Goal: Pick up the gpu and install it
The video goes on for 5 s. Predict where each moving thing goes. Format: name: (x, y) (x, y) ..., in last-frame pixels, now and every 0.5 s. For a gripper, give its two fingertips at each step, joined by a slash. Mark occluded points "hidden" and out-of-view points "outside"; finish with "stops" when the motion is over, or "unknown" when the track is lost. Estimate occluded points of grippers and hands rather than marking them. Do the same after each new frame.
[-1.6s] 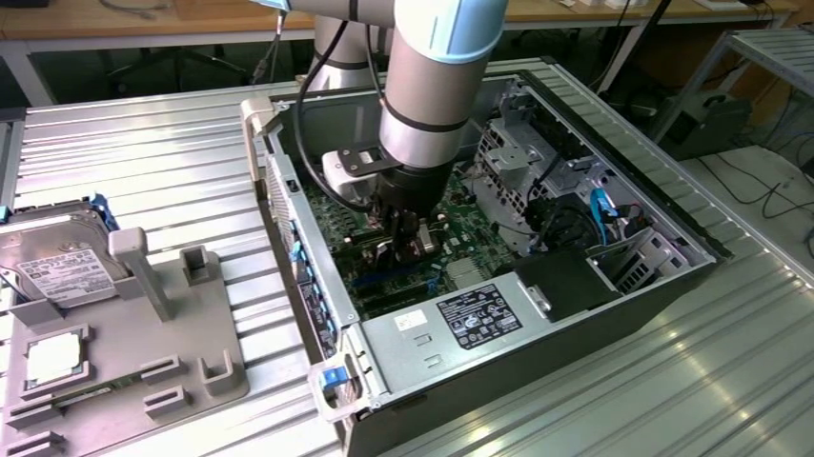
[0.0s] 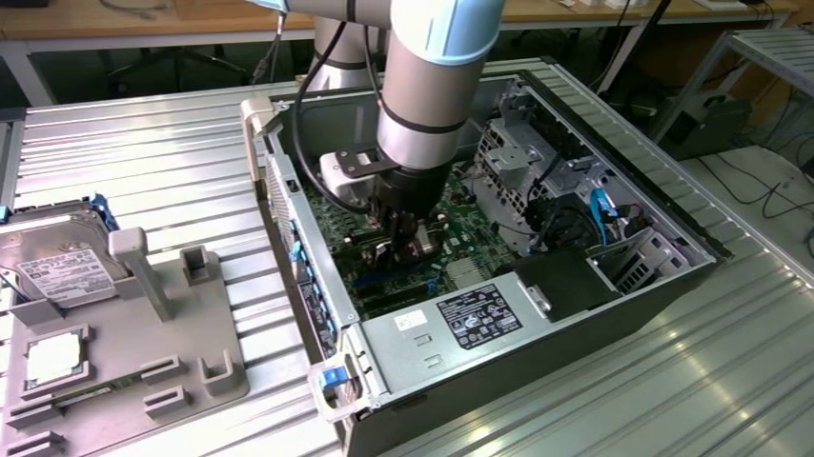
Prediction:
gripper: (389, 250)/(395, 261) (389, 251)/(394, 262) (388, 251)/(394, 263) (388, 253)/(394, 264) (388, 254)/(394, 265) (388, 254)/(394, 265) (387, 250)/(395, 267) (389, 243)/(397, 260) (392, 232)/(400, 248) (395, 220)/(404, 237) (398, 224)/(402, 231)

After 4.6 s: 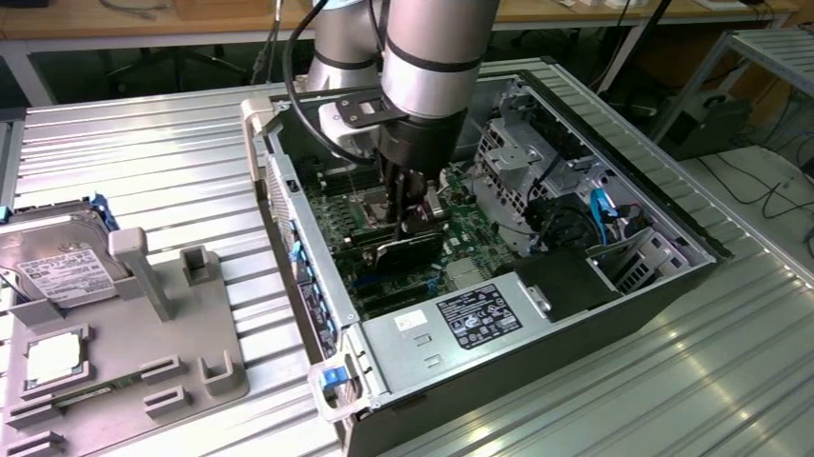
gripper: (395, 219)/(404, 236) (398, 225)/(401, 230) (399, 227)/(400, 227) (399, 227)/(400, 227) (386, 231)/(386, 231) (365, 237)/(365, 237) (355, 240)/(355, 240) (343, 240)/(343, 240) (338, 235)/(339, 235) (334, 232)/(334, 232) (336, 228)/(336, 229)

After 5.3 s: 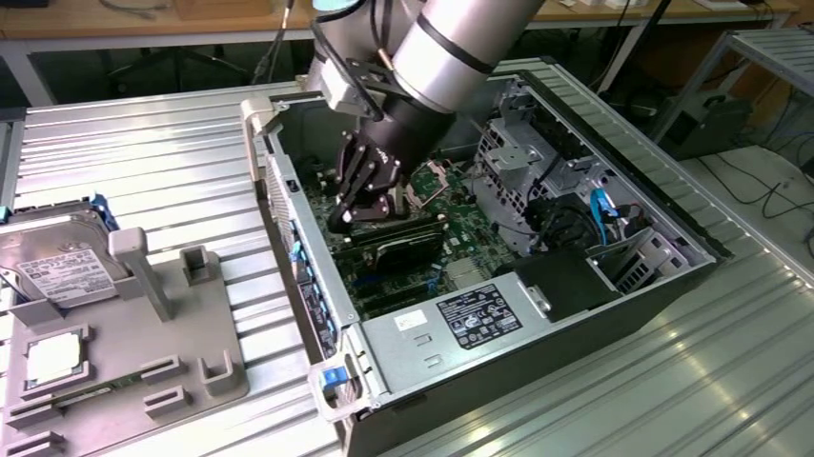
gripper: (334, 227)/(334, 227) (329, 228)/(329, 228) (328, 230)/(328, 230) (327, 230)/(327, 230) (326, 231)/(326, 232) (326, 233)/(326, 233) (326, 236)/(326, 237) (328, 239)/(329, 240) stops

